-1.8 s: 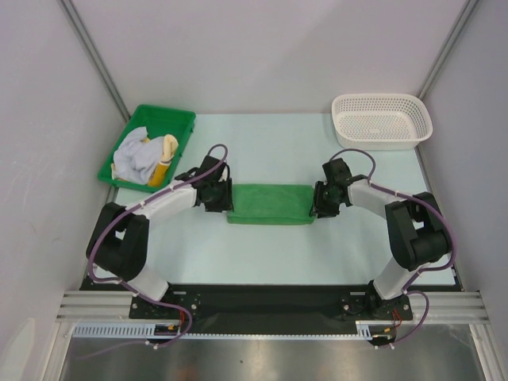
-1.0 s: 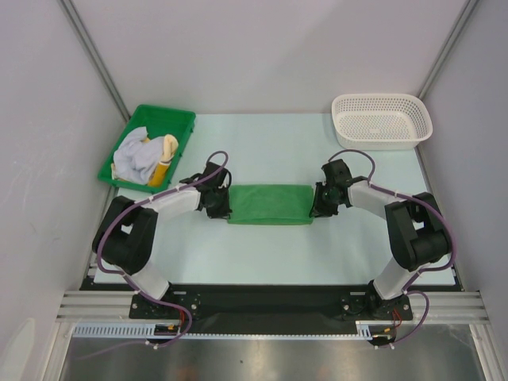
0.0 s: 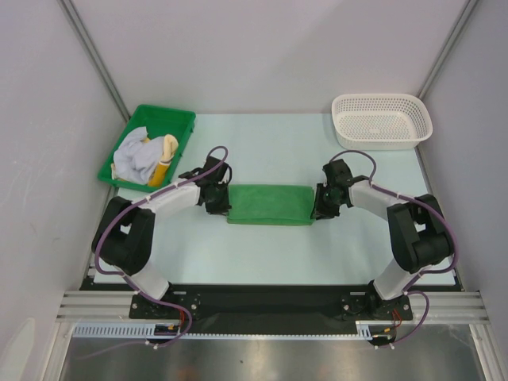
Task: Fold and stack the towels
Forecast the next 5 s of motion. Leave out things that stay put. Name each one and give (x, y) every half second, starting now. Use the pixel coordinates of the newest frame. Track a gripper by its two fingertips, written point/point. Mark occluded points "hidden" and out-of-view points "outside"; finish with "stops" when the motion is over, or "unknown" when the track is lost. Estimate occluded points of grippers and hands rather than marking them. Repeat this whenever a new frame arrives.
green towel: (271, 204) (271, 204) (270, 207) (270, 209) (269, 209) (269, 209) (269, 209) (269, 209) (269, 209) (270, 206) (277, 194)
robot's left gripper: (227, 213)/(227, 213) (227, 209)/(227, 209) (222, 222)/(222, 222) (215, 221)/(226, 220) (231, 196)/(240, 195) (227, 187)/(237, 185) (214, 187)/(226, 187) (217, 190)/(228, 190) (227, 216)/(235, 213) (227, 215)/(235, 212) (211, 181)/(223, 178)
robot's right gripper: (312, 217)/(315, 218) (313, 209)/(313, 209) (316, 219)/(316, 219) (318, 218)/(323, 220) (306, 187)/(309, 188) (310, 182)/(318, 183) (309, 199)/(322, 202) (301, 213)/(314, 214) (300, 210)/(313, 211) (306, 210)/(306, 210) (311, 176)/(311, 176)

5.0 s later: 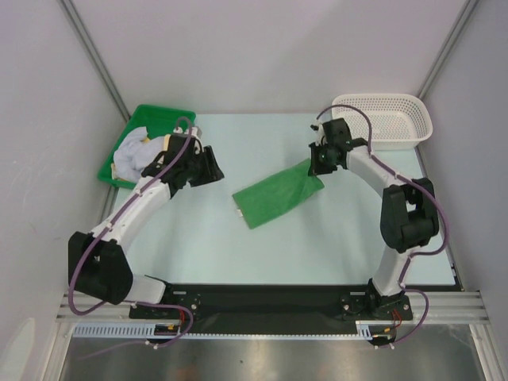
green towel: (278, 194) (306, 164) (337, 139) (359, 130) (364, 128) (371, 129) (377, 129) stops
robot's left gripper: (210, 179)/(223, 176) (210, 185)/(223, 183) (212, 187)/(224, 184) (216, 187)/(228, 185) (220, 185)/(232, 183) (222, 183)/(233, 181) stops
robot's right gripper: (312, 174)/(312, 174) (334, 137)/(334, 137) (370, 113)/(370, 113) (397, 111)/(397, 111) (399, 113)/(399, 113) (409, 121)/(409, 121) (401, 121)/(414, 127) (379, 107)/(386, 110) (353, 126)/(357, 129) (347, 121)/(349, 124) (343, 104)/(346, 109)

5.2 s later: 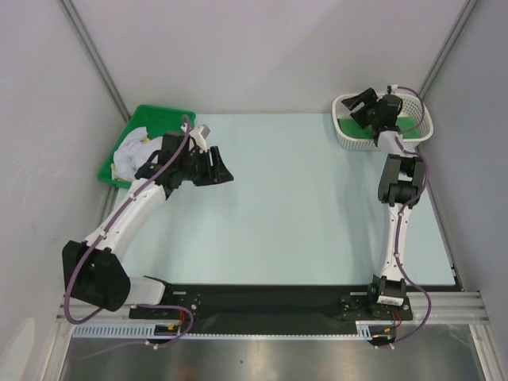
pale lavender towel: (137, 156) (137, 156) (137, 156) (137, 156) (137, 156) (137, 156) (137, 156) (166, 135) (256, 203) (277, 225) (276, 226)
robot's left gripper: (220, 179)/(232, 177) (193, 142)/(212, 139) (141, 145)/(155, 138) (137, 157)/(137, 157) (153, 111)/(153, 111) (130, 159)/(143, 151) (142, 170)/(143, 169) (151, 112)/(151, 112) (256, 193)/(256, 193) (238, 199)/(253, 199) (240, 208)/(252, 206)
robot's right gripper: (344, 101)/(352, 113) (363, 63)/(382, 76) (299, 175)/(322, 179) (293, 172)/(315, 174) (296, 166)/(318, 168) (299, 168)/(322, 170) (298, 169)/(320, 170) (303, 165)/(327, 168) (355, 150)/(382, 162) (314, 188)/(331, 193) (296, 202)/(306, 204)

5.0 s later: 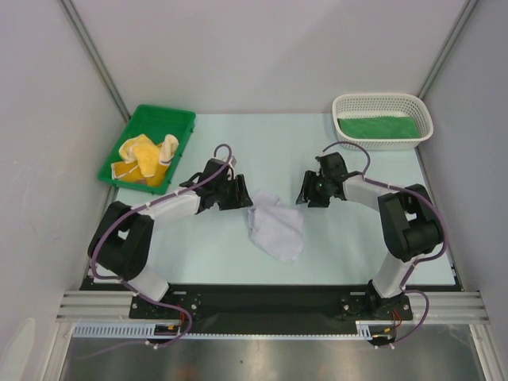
pale lavender towel: (276, 226) (278, 226) (279, 226) (279, 225) (279, 225) (292, 208) (325, 199) (310, 169) (280, 139) (282, 148) (291, 196)
robot's left gripper: (240, 206)/(252, 204) (239, 212)/(250, 210) (271, 219)/(281, 224) (289, 259)/(296, 267) (293, 265)/(294, 266) (307, 222)/(307, 222) (295, 187)/(295, 187) (254, 130)/(254, 130) (235, 74)/(235, 74) (243, 131)/(243, 131) (241, 134)/(241, 134)
robot's right gripper: (297, 202)/(308, 205) (306, 205)/(306, 205) (307, 198)/(307, 198) (309, 206)/(309, 206) (313, 206)/(313, 206) (328, 158)/(328, 158) (392, 143)/(392, 143) (342, 109)/(342, 109) (330, 52)/(330, 52) (355, 111)/(355, 111) (348, 127)/(348, 127)

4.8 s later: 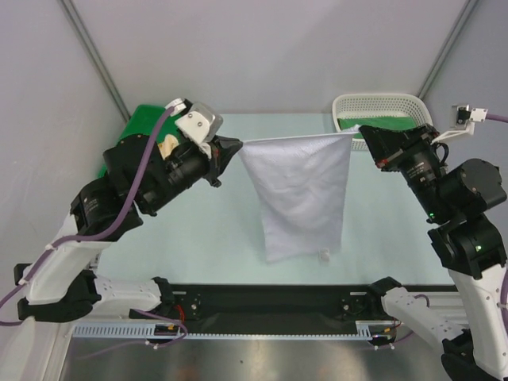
pale lavender towel: (300, 194) (280, 198) (274, 183) (276, 194) (277, 205) stops
robot's left gripper: (241, 141)/(241, 141) (239, 132)/(239, 132) (240, 118)/(240, 118) (245, 153)/(245, 153) (250, 206)/(250, 206) (245, 217)/(245, 217) (237, 221)/(247, 226) (238, 233)/(245, 233) (239, 238)/(243, 238) (242, 238)/(242, 238) (250, 237)/(250, 237)
robot's right gripper: (362, 124)/(362, 124) (320, 129)/(320, 129) (302, 111)/(302, 111) (312, 152)/(312, 152) (319, 198)/(319, 198) (314, 224)/(314, 224) (314, 223)/(320, 225) (309, 230)/(314, 231) (310, 233)/(311, 233) (312, 227)/(312, 227) (317, 227)/(317, 227)

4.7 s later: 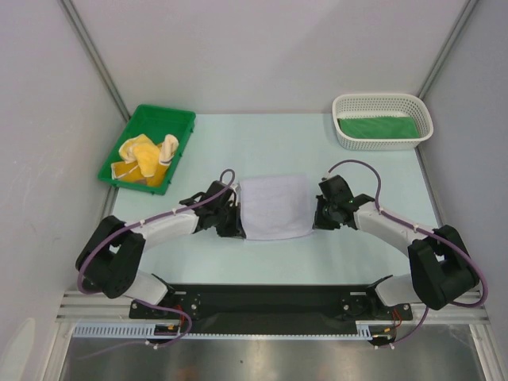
robot's left gripper: (245, 236)/(245, 236) (249, 241)/(249, 241) (249, 241)/(252, 241) (249, 220)/(258, 220) (244, 217)/(253, 216) (231, 189)/(239, 187) (240, 180)/(246, 179) (240, 187)/(246, 185) (242, 182)/(248, 180) (250, 185)/(255, 183) (248, 180)/(253, 179)
robot's right gripper: (314, 226)/(314, 226) (318, 229)/(318, 229) (317, 227)/(318, 228) (321, 223)/(325, 224) (318, 233)/(320, 234) (319, 233)/(319, 233) (315, 225)/(323, 227) (313, 233)/(313, 233) (311, 215)/(315, 216) (305, 192)/(308, 193) (305, 183)/(309, 184)

